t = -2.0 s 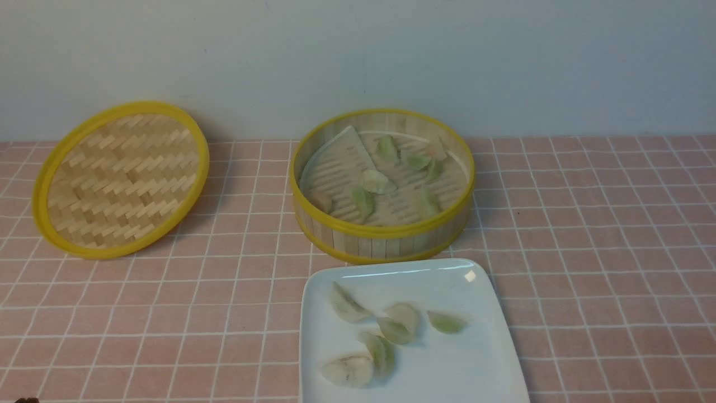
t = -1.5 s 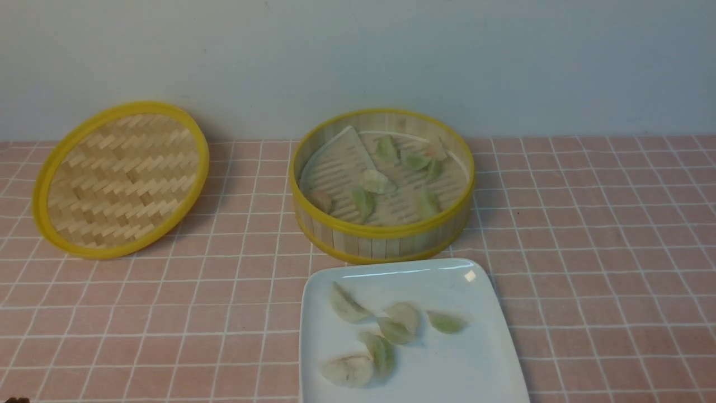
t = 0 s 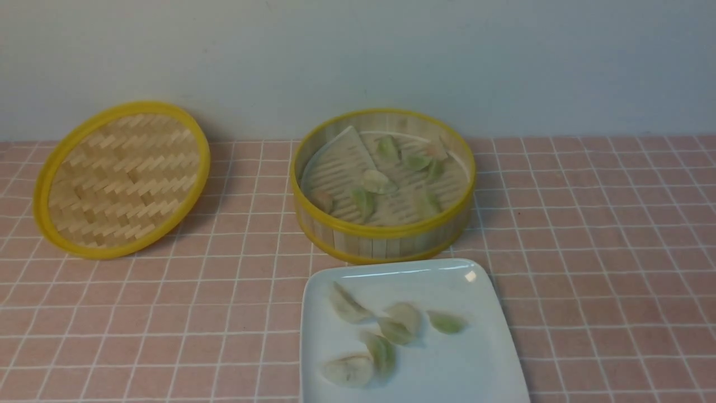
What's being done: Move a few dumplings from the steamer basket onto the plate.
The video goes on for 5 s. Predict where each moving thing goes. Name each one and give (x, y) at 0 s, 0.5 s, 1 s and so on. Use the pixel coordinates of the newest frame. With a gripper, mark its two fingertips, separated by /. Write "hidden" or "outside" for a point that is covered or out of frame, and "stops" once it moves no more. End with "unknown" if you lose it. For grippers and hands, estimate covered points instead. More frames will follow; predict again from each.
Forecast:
green dumpling: (364, 203) (364, 203) (363, 202) (362, 201) (361, 188) (363, 188) (372, 265) (378, 317) stops
green dumpling: (427, 204) (427, 204) (427, 204) (427, 204) (427, 204) (427, 204) hidden hidden (427, 204) (427, 204) (439, 146)
robot's left gripper: outside (233, 221)/(233, 221) (371, 168)/(378, 171) (351, 172)/(386, 178) (355, 194)/(371, 197) (362, 163)/(371, 165) (390, 280)/(399, 284) (334, 241)/(354, 254) (228, 236)/(228, 236) (118, 254)/(118, 254) (88, 235)/(88, 235)
robot's right gripper: outside (684, 284)/(685, 284) (671, 284)/(671, 284) (671, 286)/(671, 286) (670, 284)/(670, 284) (661, 293)/(661, 293) (647, 287)/(648, 287) (610, 168)/(611, 168) (457, 152)/(468, 149) (412, 210)/(439, 200) (421, 142)/(441, 136)

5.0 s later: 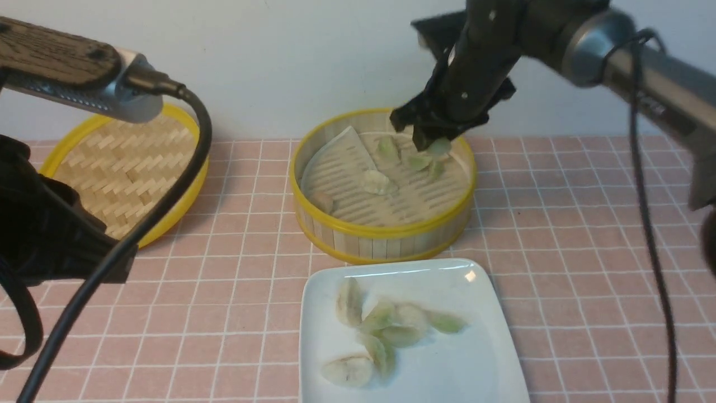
green dumpling: (439, 146) (471, 334) (413, 377) stops
robot's left gripper: (88, 235)/(88, 235) (72, 223)/(72, 223) (79, 213)/(79, 213) (118, 243)/(118, 243) (178, 270)/(178, 270) (119, 250)/(119, 250) outside outside (24, 389)/(24, 389) outside outside
robot's right gripper: (421, 142)/(441, 136) (451, 325)/(474, 320) (421, 333)/(468, 321) (626, 188)/(627, 188) outside outside stops

